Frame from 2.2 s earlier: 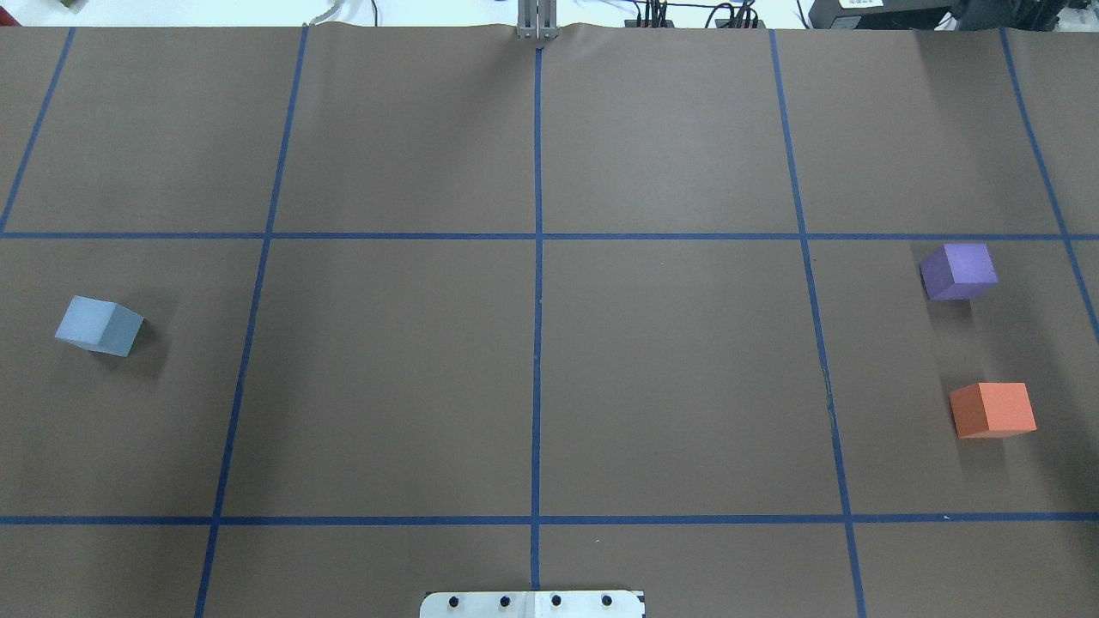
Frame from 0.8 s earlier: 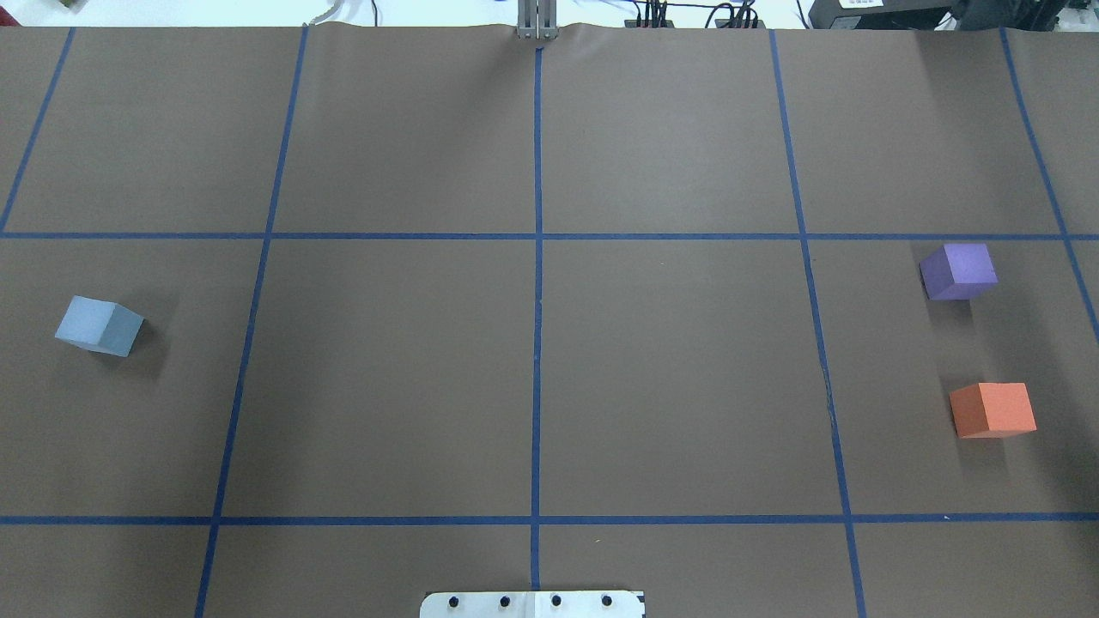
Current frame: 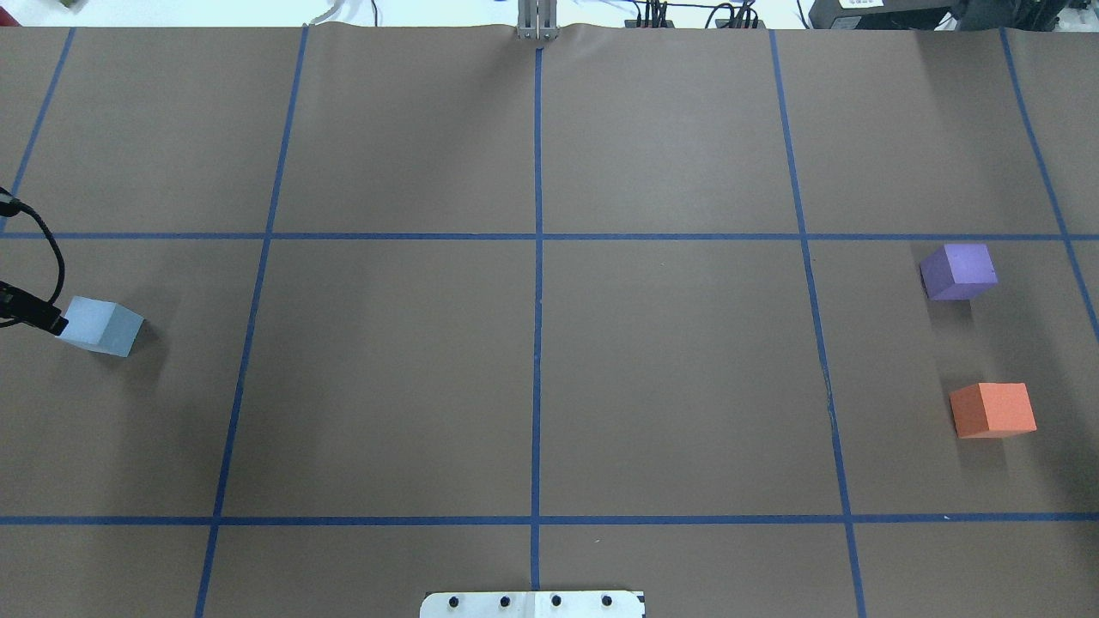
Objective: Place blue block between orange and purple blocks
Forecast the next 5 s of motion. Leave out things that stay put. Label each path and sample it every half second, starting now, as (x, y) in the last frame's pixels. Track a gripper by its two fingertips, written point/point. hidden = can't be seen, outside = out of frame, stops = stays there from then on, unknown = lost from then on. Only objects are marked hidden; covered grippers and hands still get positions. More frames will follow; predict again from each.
light blue block: (100, 326) (100, 326) (100, 326) (100, 326) (124, 327) (261, 330) (399, 333) (507, 338) (579, 345) (632, 352) (632, 355)
robot's left gripper: outside/(54, 327) (23, 316)/(85, 334) (40, 319)/(103, 334) (57, 325)/(118, 339) (77, 328)/(137, 339) (152, 312)/(192, 316) (346, 324)/(389, 320) (536, 336)/(580, 327) (609, 342)/(651, 336) (608, 360)/(649, 355) (603, 359)/(657, 352)
robot's right gripper: outside outside outside outside outside outside outside outside outside (1053, 300)/outside (998, 313)/(1042, 298)

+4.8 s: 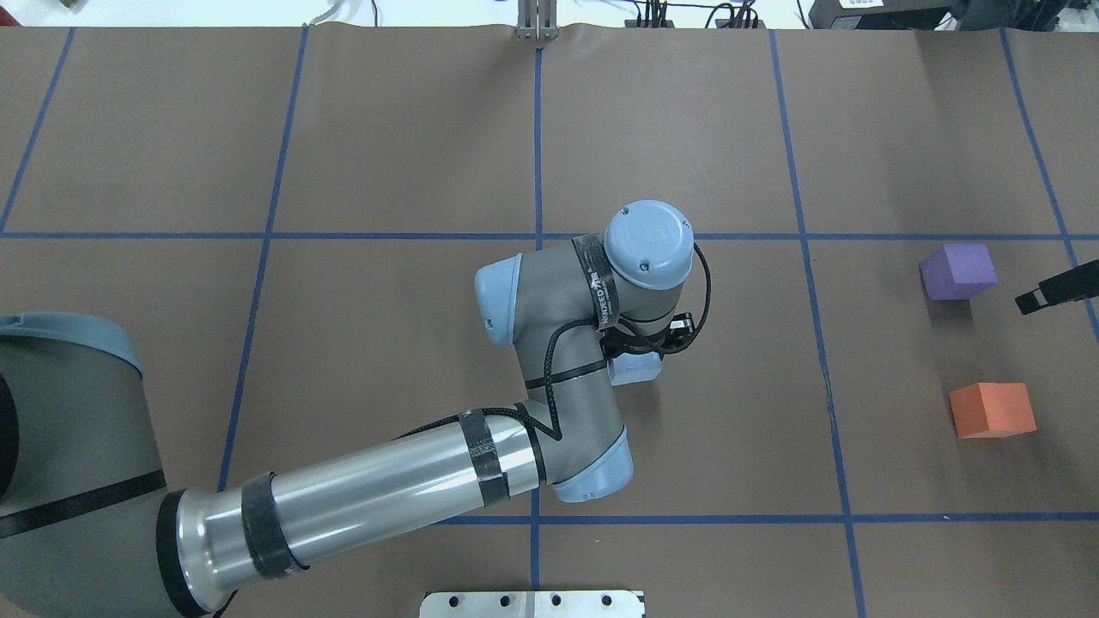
light blue block: (632, 355) (632, 355) (632, 355) (632, 355) (632, 355) (632, 355) (632, 355) (637, 352) (656, 343) (826, 313) (969, 326)
robot's left gripper: (606, 360)/(652, 355) (602, 346)/(665, 338) (539, 313)/(604, 301) (417, 305)/(482, 295) (371, 316)/(436, 309) stops
robot's right gripper: (1019, 307)/(1065, 295) (957, 308)/(1003, 296) (846, 294)/(902, 296) (697, 327)/(758, 332) (618, 360)/(680, 363) (606, 351)/(667, 354) (599, 351)/(660, 351) (596, 354)/(650, 350) (625, 341)/(664, 338) (808, 301)/(847, 302) (945, 325)/(986, 324)

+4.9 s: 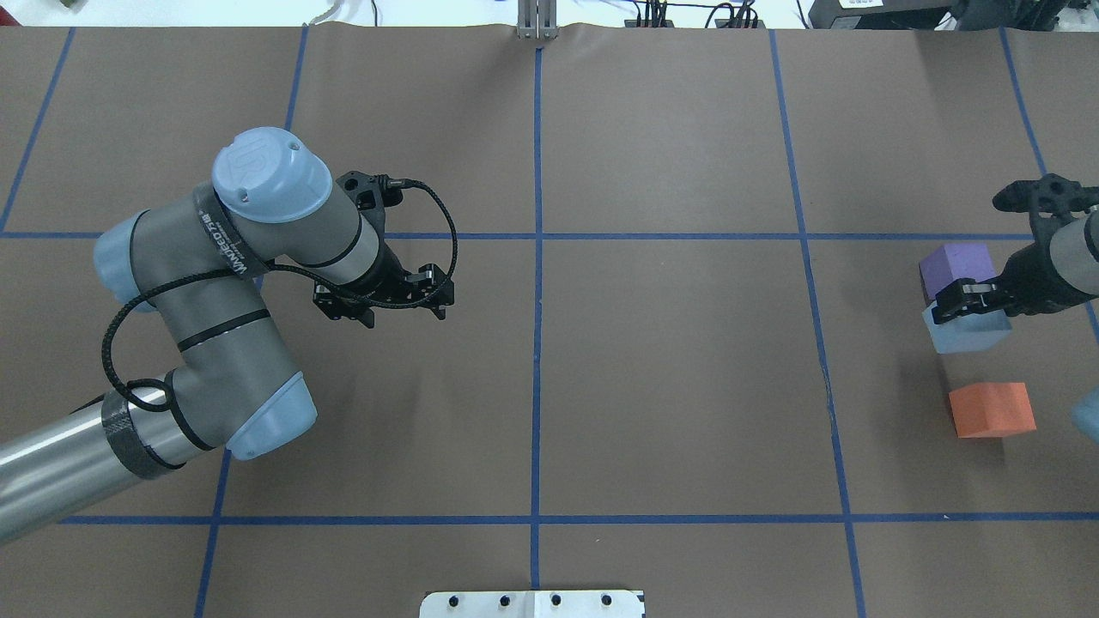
light blue block: (967, 324) (980, 334) (991, 342) (975, 333) (972, 333) stops
robot's left gripper: (375, 319)/(440, 313) (377, 319)/(442, 312) (377, 320)/(442, 312) (377, 320)/(442, 312) (378, 321)/(443, 313) (380, 319)/(445, 311) (383, 318)/(448, 310) (387, 316)/(452, 307) (359, 301)/(425, 291) (139, 272)/(207, 277) outside
robot's right gripper: (932, 319)/(974, 319) (962, 337)/(1003, 337) (959, 337)/(999, 337) (945, 327)/(984, 328) (942, 328)/(981, 329) (935, 330)/(983, 330) (929, 327)/(985, 326) (950, 328)/(1007, 326) (1022, 292)/(1077, 300) (1077, 266)/outside outside

